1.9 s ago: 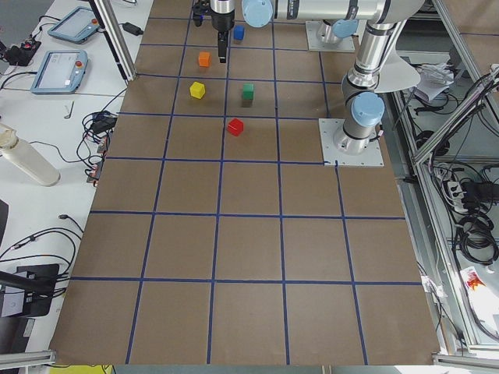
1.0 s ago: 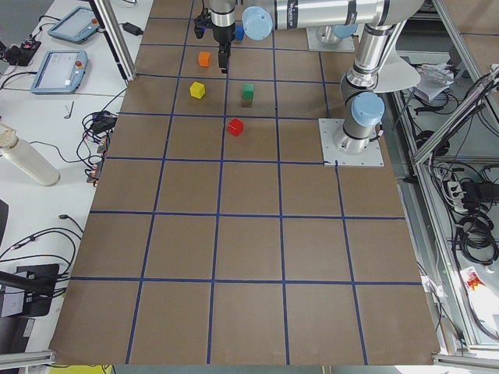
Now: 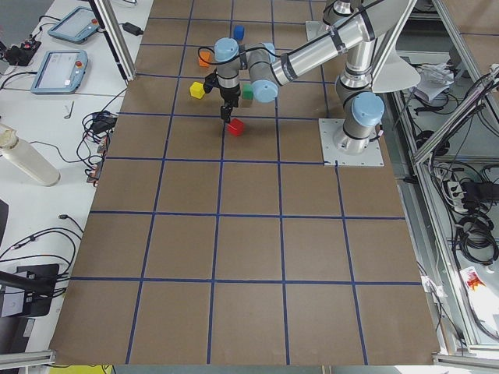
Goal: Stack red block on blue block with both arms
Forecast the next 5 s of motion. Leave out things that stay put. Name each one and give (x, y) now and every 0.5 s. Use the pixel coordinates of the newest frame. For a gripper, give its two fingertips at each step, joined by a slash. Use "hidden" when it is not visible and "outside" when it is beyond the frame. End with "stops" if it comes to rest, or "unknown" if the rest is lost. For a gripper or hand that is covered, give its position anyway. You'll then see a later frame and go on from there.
red block: (235, 127) (234, 127) (233, 127) (232, 127) (227, 107) (222, 86) (222, 69) (233, 69) (236, 69) stops
robot's left gripper: (229, 123)/(236, 108) (230, 131)/(240, 118) (232, 134)/(241, 121) (229, 132)/(235, 124) (219, 117)/(224, 109) (215, 88)/(217, 79) (221, 75)/(223, 67) (233, 74)/(234, 67) (239, 73)/(239, 65) (238, 74)/(239, 67) (233, 71)/(234, 58)

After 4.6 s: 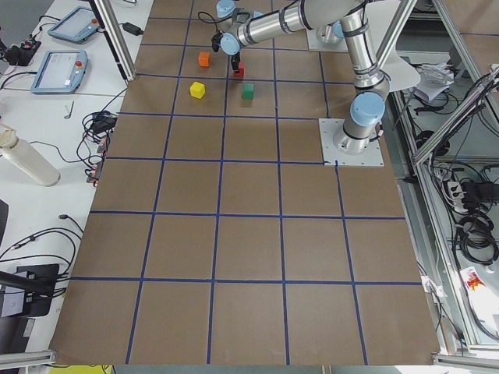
robot's left gripper: (237, 74)/(238, 64) (230, 70)/(231, 56) (224, 70)/(225, 55) (227, 70)/(229, 54) (232, 69)/(235, 53) (235, 68)/(238, 53) (235, 69)/(238, 54) (235, 70)/(238, 54) (235, 70)/(237, 54) (235, 69)/(237, 54) (232, 66)/(234, 50)
robot's right gripper: (236, 2)/outside (237, 4)/outside (239, 17)/(241, 7) (240, 36)/(242, 25) (241, 58)/(243, 47) (240, 68)/(242, 57) (238, 74)/(240, 63) (238, 72)/(239, 65) (235, 57)/(237, 50) (234, 27)/(235, 20) (235, 19)/(236, 13)

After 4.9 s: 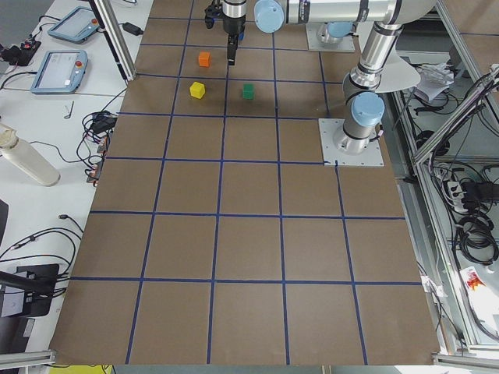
robot's right gripper: (235, 19)/(235, 13) (237, 19)/(238, 13) (237, 21)/(239, 15) (238, 25)/(240, 19) (238, 25)/(240, 19) (238, 26)/(240, 20) (237, 26)/(239, 20) (237, 26)/(239, 20) (231, 19)/(234, 9) (233, 2)/outside outside

